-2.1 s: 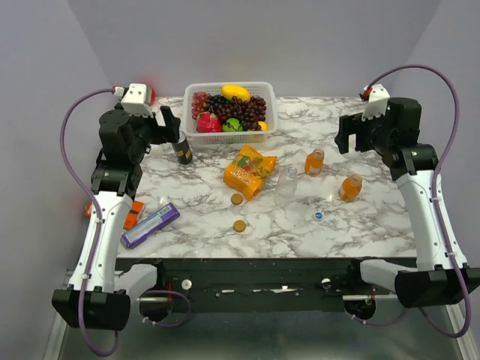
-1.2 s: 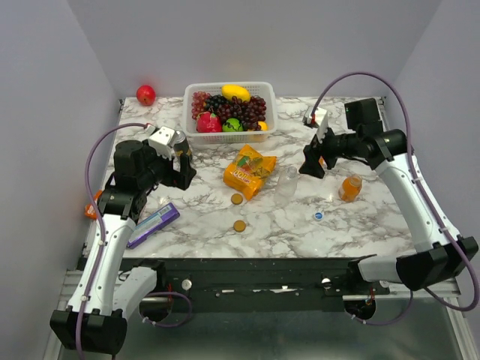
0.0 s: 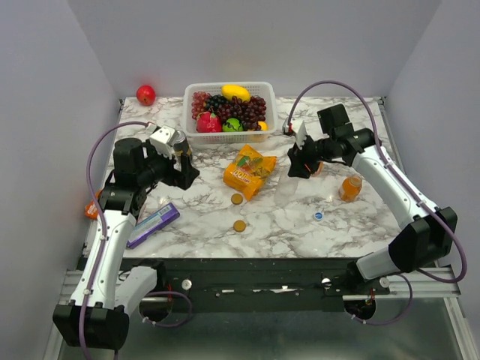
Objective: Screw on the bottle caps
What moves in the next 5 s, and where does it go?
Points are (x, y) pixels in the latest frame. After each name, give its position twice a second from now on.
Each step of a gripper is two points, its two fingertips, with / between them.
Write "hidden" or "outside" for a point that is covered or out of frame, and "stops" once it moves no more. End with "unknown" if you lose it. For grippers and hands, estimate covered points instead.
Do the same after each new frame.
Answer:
clear plastic bottle: (286, 186) (282, 185) (269, 182) (266, 178) (265, 176) (246, 178) (235, 169) (234, 168) (233, 165) (245, 179) (259, 198)
blue and white bottle cap: (319, 216) (319, 216) (319, 216) (319, 216) (319, 216) (319, 216) hidden hidden hidden hidden (282, 174)
robot's left gripper: (178, 160)/(200, 171) (226, 175)/(239, 196) (256, 178)/(264, 201) (264, 184)/(269, 202) (261, 184)/(264, 199) (239, 190)/(245, 203) (232, 184)/(240, 195) (231, 182)/(239, 192) (230, 179)/(238, 190) (239, 190)/(245, 202) (258, 199)/(261, 214)
robot's right gripper: (288, 174)/(292, 165) (287, 162)/(289, 157) (280, 165)/(281, 160) (276, 165)/(277, 160) (286, 170)/(291, 152) (313, 213)/(314, 199) (321, 223)/(319, 209) (318, 219)/(317, 206) (318, 219)/(317, 211) (309, 193)/(308, 187) (280, 179)/(279, 170)

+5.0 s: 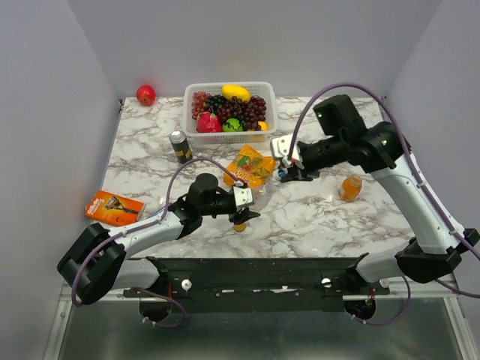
clear plastic bottle: (259, 198) (257, 199) (257, 200) (257, 203) (257, 204) (255, 202) (251, 190) (248, 186) (248, 187) (252, 187) (257, 187)
blue and white bottle cap: (282, 174) (276, 186) (275, 189) hidden hidden hidden hidden (256, 175) (256, 177) hidden (271, 172)
robot's left gripper: (258, 199)/(261, 214) (262, 196)/(264, 212) (261, 198)/(263, 213) (259, 202)/(261, 217) (259, 201)/(261, 217) (257, 199)/(260, 214) (248, 187)/(255, 200) (240, 186)/(247, 198) (238, 188)/(246, 200) (249, 194)/(254, 208) (256, 190)/(260, 204)
robot's right gripper: (280, 179)/(279, 170) (279, 191)/(276, 183) (277, 193)/(275, 185) (279, 199)/(276, 191) (275, 197)/(272, 189) (272, 196)/(270, 188) (263, 180)/(264, 173) (257, 177)/(260, 172) (256, 178)/(260, 174) (246, 180)/(259, 164) (281, 185)/(283, 155)

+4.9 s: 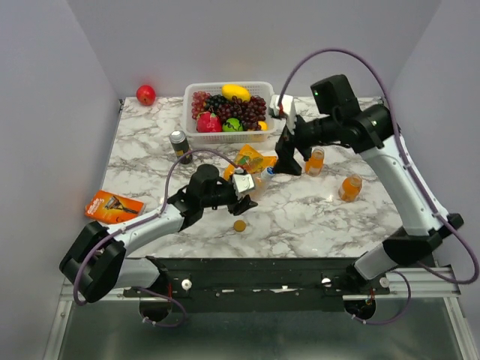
clear plastic bottle: (257, 186) (261, 190) (262, 188) (260, 184) (257, 172) (258, 182) (257, 182) (257, 178) (253, 165) (253, 187) (257, 185)
blue and white bottle cap: (269, 171) (277, 178) (279, 177) hidden (267, 153) (271, 169) (271, 169) hidden (264, 147) (273, 181) (278, 182)
robot's left gripper: (254, 191)/(258, 204) (258, 197)/(260, 211) (259, 197)/(261, 211) (259, 192)/(262, 206) (255, 181)/(259, 194) (253, 190)/(256, 204) (254, 189)/(257, 202) (254, 188)/(258, 200) (250, 173)/(255, 186) (247, 190)/(248, 205) (253, 189)/(253, 205)
robot's right gripper: (272, 171)/(277, 144) (280, 193)/(277, 162) (279, 197)/(273, 166) (280, 195)/(275, 165) (287, 201)/(286, 174) (273, 182)/(271, 150) (274, 195)/(267, 166) (275, 191)/(272, 162) (293, 209)/(291, 183) (288, 190)/(283, 165) (285, 194)/(277, 174)

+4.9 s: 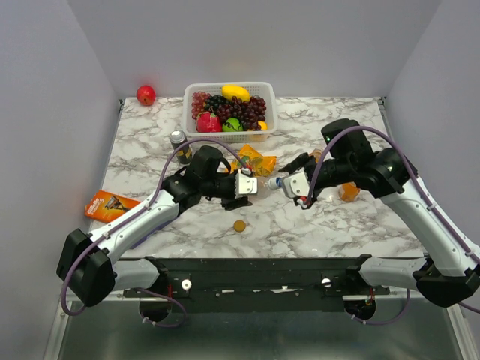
clear plastic bottle: (257, 185) (257, 185) (256, 180) (253, 173) (256, 167) (258, 162) (260, 159) (260, 155) (264, 148) (279, 137) (288, 129)
blue and white bottle cap: (278, 182) (278, 183) (274, 175) hidden hidden hidden (269, 139) (267, 133) hidden hidden hidden
robot's left gripper: (253, 189)/(253, 204) (254, 189)/(254, 205) (253, 186)/(254, 201) (237, 169)/(243, 182) (235, 166)/(242, 180) (254, 169)/(261, 182) (260, 169)/(267, 182) (261, 170)/(268, 182) (258, 158)/(268, 169) (235, 162)/(251, 183) (218, 168)/(234, 187)
robot's right gripper: (286, 192)/(279, 172) (281, 193)/(275, 178) (274, 184)/(271, 174) (263, 164)/(266, 160) (259, 161)/(266, 159) (272, 155)/(278, 137) (264, 145)/(269, 131) (262, 140)/(264, 134) (260, 128)/(263, 124) (277, 111)/(282, 107) (288, 105)/(293, 102)

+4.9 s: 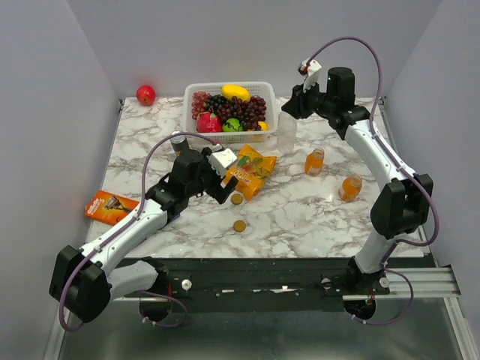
clear plastic bottle: (287, 130) (289, 127) (292, 128) (296, 133) hidden hidden hidden hidden (390, 115) stops
orange juice bottle: (314, 162) (314, 162) (314, 162) (314, 162) (315, 163) (315, 164) (315, 164) (315, 164) (315, 164) (306, 163) (295, 160)
robot's left gripper: (219, 168)/(235, 187) (217, 165)/(234, 183) (217, 163)/(234, 181) (217, 163)/(234, 181) (217, 163)/(234, 181) (223, 161)/(237, 181) (217, 174)/(230, 196) (214, 182)/(226, 204) stops
robot's right gripper: (284, 106)/(289, 103) (287, 107)/(292, 104) (284, 110)/(292, 105) (283, 113)/(293, 106) (282, 108)/(293, 101) (307, 92)/(321, 83) (285, 154)/(293, 139) (300, 150)/(311, 139) (308, 155)/(318, 144) (313, 159)/(322, 151) (307, 158)/(313, 152)

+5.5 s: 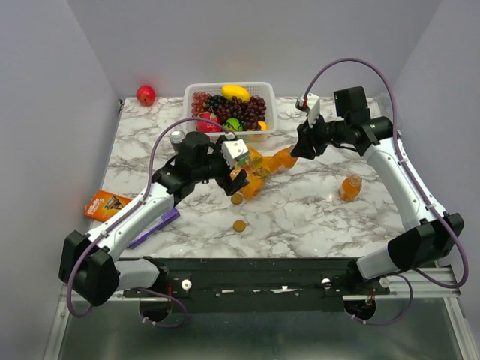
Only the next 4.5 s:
orange juice bottle: (284, 158) (275, 163) (271, 166) (248, 160) (225, 153) (198, 151) (191, 153) (191, 157) (194, 164) (230, 202)
gold bottle cap: (239, 226) (239, 226) (239, 226) (239, 226) (239, 226) (239, 226) hidden hidden hidden (274, 188)
robot's left gripper: (238, 160)/(250, 182) (259, 164)/(269, 188) (265, 160)/(274, 182) (268, 166)/(274, 183) (224, 152)/(234, 169) (196, 152)/(209, 165) (190, 156)/(204, 169) (191, 159)/(204, 171) (192, 165)/(205, 176) (231, 198)/(237, 216)
robot's right gripper: (292, 152)/(297, 146) (281, 157)/(284, 150) (278, 159)/(281, 152) (276, 159)/(280, 151) (274, 166)/(277, 151) (248, 229)/(240, 213) (244, 232)/(236, 217) (241, 232)/(234, 220) (242, 230)/(237, 221) (273, 188)/(270, 175)

